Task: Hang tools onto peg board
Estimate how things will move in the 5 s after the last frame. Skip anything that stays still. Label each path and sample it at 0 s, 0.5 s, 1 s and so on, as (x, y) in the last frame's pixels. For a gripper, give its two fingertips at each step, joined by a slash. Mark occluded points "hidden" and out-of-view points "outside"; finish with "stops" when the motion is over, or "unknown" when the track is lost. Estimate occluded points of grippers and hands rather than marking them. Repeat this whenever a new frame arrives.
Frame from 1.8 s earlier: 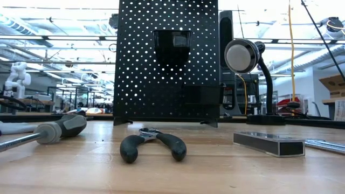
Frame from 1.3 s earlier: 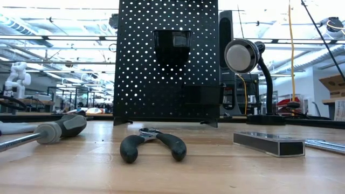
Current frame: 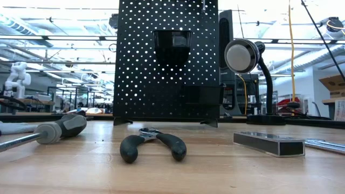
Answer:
silver combination wrench: (323, 143) (323, 143) (323, 143) (323, 143) (320, 143) (316, 142) (305, 140) (303, 139) (302, 139) (302, 138) (286, 136)
robot's right gripper: outside outside (292, 22)/(289, 33) (326, 106)/(323, 111) (331, 147)/(325, 146) (295, 141)/(297, 137) (273, 105)/(276, 109) (277, 134)/(283, 134) (280, 146)/(282, 144) (281, 142)/(281, 142) (254, 94)/(254, 94)

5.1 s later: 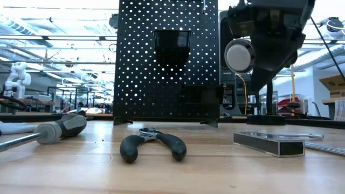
silver combination wrench: (282, 136) (282, 136) (281, 136) (280, 135) (272, 134) (242, 128) (241, 132) (240, 136) (240, 136) (239, 136) (236, 135)
robot's left gripper: outside outside outside outside outside outside outside outside (158, 28)/(158, 27) (157, 35)/(157, 33) (149, 49)/(149, 48)
robot's right gripper: (254, 88)/(254, 88) (269, 114)/(264, 113) (264, 138)/(260, 135) (266, 149)/(266, 149) (249, 129)/(248, 129) (224, 99)/(224, 99) (226, 98)/(226, 98) (228, 97)/(223, 98) (227, 134)/(221, 132) (227, 152)/(226, 152) (216, 140)/(216, 140)

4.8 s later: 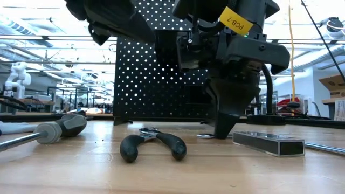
black-handled pliers: (153, 142) (153, 142) (153, 142) (154, 142) (156, 142) (156, 142) (154, 141) (153, 141) (152, 141) (154, 141) (163, 140)
robot's left gripper: (153, 41)/(154, 40) (147, 95)/(148, 95) (176, 120)/(178, 120) (185, 123)/(187, 127) (200, 136)/(204, 142) (195, 152)/(198, 156) (196, 153)/(196, 153) (196, 151)/(197, 151) (196, 154)/(196, 154) (199, 154)/(199, 154) (202, 149)/(202, 149)
robot's right gripper: (222, 149)/(222, 149) (212, 133)/(212, 133) (210, 131)/(210, 131) (210, 130)/(210, 130) (210, 130)/(210, 130) (211, 130)/(211, 130) (211, 126)/(211, 126) (241, 109)/(237, 110) (281, 137)/(273, 134) (273, 141)/(267, 139) (272, 140)/(272, 140)

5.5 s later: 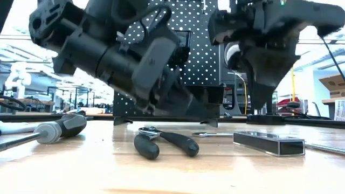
robot's left gripper: (205, 113)/(207, 113) (184, 126)/(186, 127) (190, 125)/(193, 126) (190, 126)/(193, 126) (190, 126)/(193, 126) (191, 123)/(194, 123) (191, 122)/(194, 123) (195, 121)/(197, 121) (187, 141)/(190, 141) (182, 150)/(185, 151) (183, 149)/(186, 150)
robot's right gripper: (254, 105)/(254, 105) (235, 100)/(232, 100) (244, 106)/(241, 106) (260, 120)/(260, 120) (266, 121)/(266, 121) (269, 131)/(269, 131) (268, 137)/(268, 137) (275, 143)/(275, 143) (263, 133)/(263, 133) (258, 120)/(253, 120) (267, 137)/(260, 134)

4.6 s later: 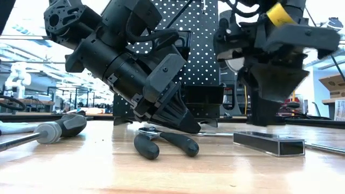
silver combination wrench: (233, 135) (233, 135) (239, 135) (242, 135) (237, 135) (237, 135) (237, 134) (236, 134) (233, 133) (230, 133) (227, 133)
robot's left gripper: (182, 151)/(185, 151) (183, 149)/(186, 150) (198, 137)/(201, 136) (202, 131)/(205, 130) (204, 128)/(207, 127) (199, 134)/(202, 132) (200, 133)/(203, 130) (203, 128)/(207, 125) (213, 119)/(216, 115) stops
robot's right gripper: (262, 123)/(256, 122) (268, 139)/(261, 136) (270, 142)/(270, 142) (271, 143)/(271, 143) (253, 129)/(253, 129) (261, 127)/(260, 127) (254, 133)/(246, 129) (253, 132)/(247, 128) (244, 131)/(238, 128) (245, 146)/(239, 143) (241, 147)/(241, 147)

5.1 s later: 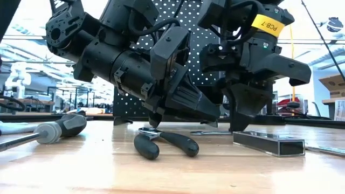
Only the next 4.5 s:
robot's left gripper: (214, 117)/(217, 113) (217, 97)/(220, 93) (205, 88)/(207, 84) (197, 102)/(199, 99) (196, 112)/(198, 109) (196, 112)/(198, 110) (196, 112)/(198, 110) (196, 112)/(198, 110) (195, 113)/(197, 111) (187, 132)/(190, 132)
robot's right gripper: (241, 147)/(241, 147) (236, 131)/(236, 131) (228, 100)/(228, 100) (252, 129)/(245, 128) (264, 147)/(253, 143) (263, 152)/(263, 152) (250, 131)/(250, 131) (245, 124)/(245, 124) stops

